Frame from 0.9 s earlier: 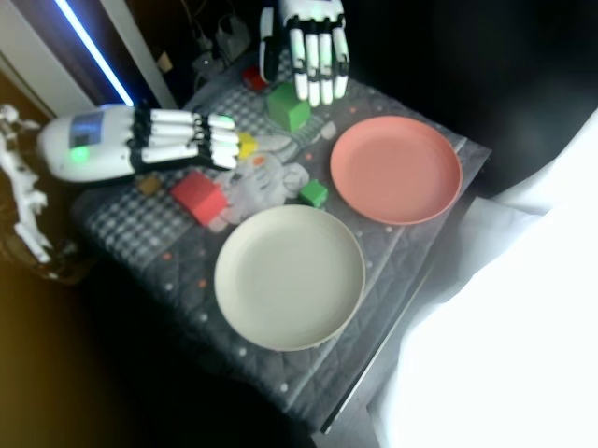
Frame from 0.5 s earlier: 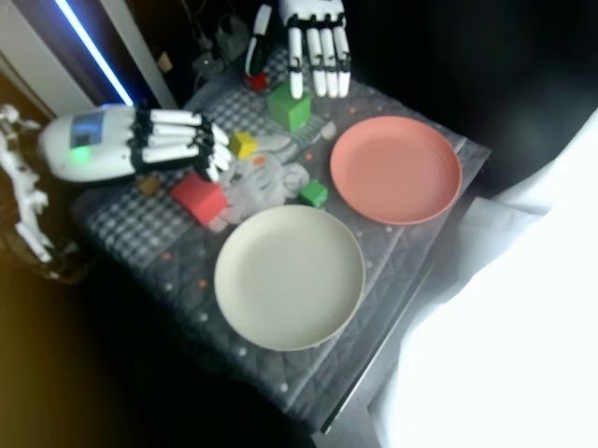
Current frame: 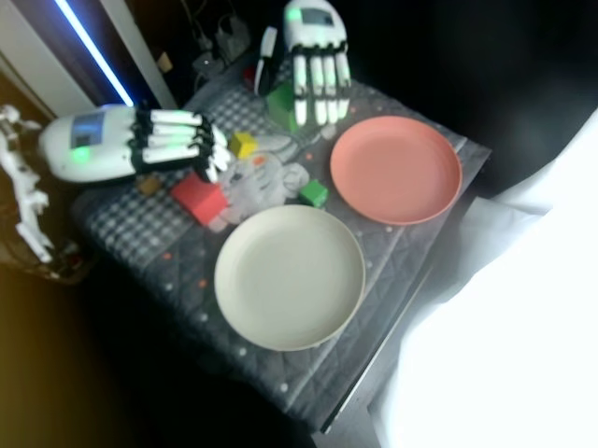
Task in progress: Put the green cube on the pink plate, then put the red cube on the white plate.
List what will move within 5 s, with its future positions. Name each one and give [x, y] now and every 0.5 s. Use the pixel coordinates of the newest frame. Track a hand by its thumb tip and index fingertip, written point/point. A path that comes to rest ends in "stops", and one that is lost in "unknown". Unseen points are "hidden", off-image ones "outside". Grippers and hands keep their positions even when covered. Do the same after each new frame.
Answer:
large green cube: [289, 107] [289, 107] [296, 108] [329, 88] [378, 108] [392, 140] [402, 158] stops
left robot hand: [189, 142]/[226, 144] [188, 142]/[224, 146] [187, 142]/[222, 147] [188, 143]/[223, 147] [191, 144]/[226, 147] [192, 144]/[229, 145] [193, 145]/[231, 145] [197, 150]/[241, 142] [194, 163]/[239, 155] [189, 177]/[233, 172] [187, 189]/[225, 185]
right robot hand: [259, 93]/[301, 124] [257, 99]/[299, 131] [273, 102]/[296, 121] [304, 88]/[328, 95] [351, 112]/[382, 119] [365, 144]/[398, 155] [353, 149]/[421, 174] [331, 112]/[419, 117] [318, 93]/[404, 85] [311, 85]/[393, 72] [311, 85]/[389, 72]

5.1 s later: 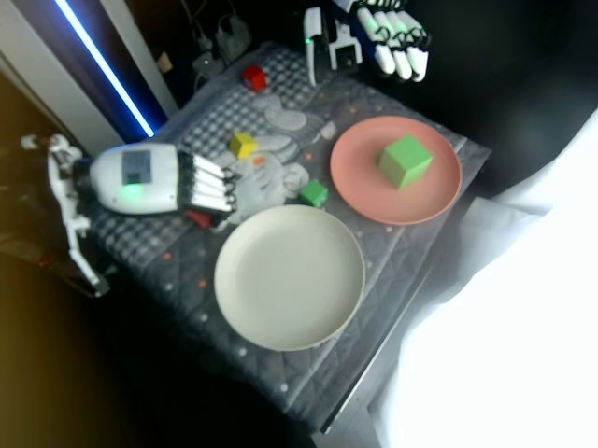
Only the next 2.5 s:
large red cube: [202, 200] [201, 197] [232, 203] [260, 245] [272, 263] [293, 263]
left robot hand: [187, 191]/[222, 188] [187, 189]/[222, 186] [216, 194]/[257, 187] [243, 233]/[285, 226] [255, 248]/[297, 243] [265, 236]/[327, 225]
right robot hand: [313, 85]/[389, 72] [320, 85]/[393, 71] [319, 80]/[392, 64] [315, 75]/[388, 50] [312, 72]/[383, 50] [310, 70]/[381, 48]

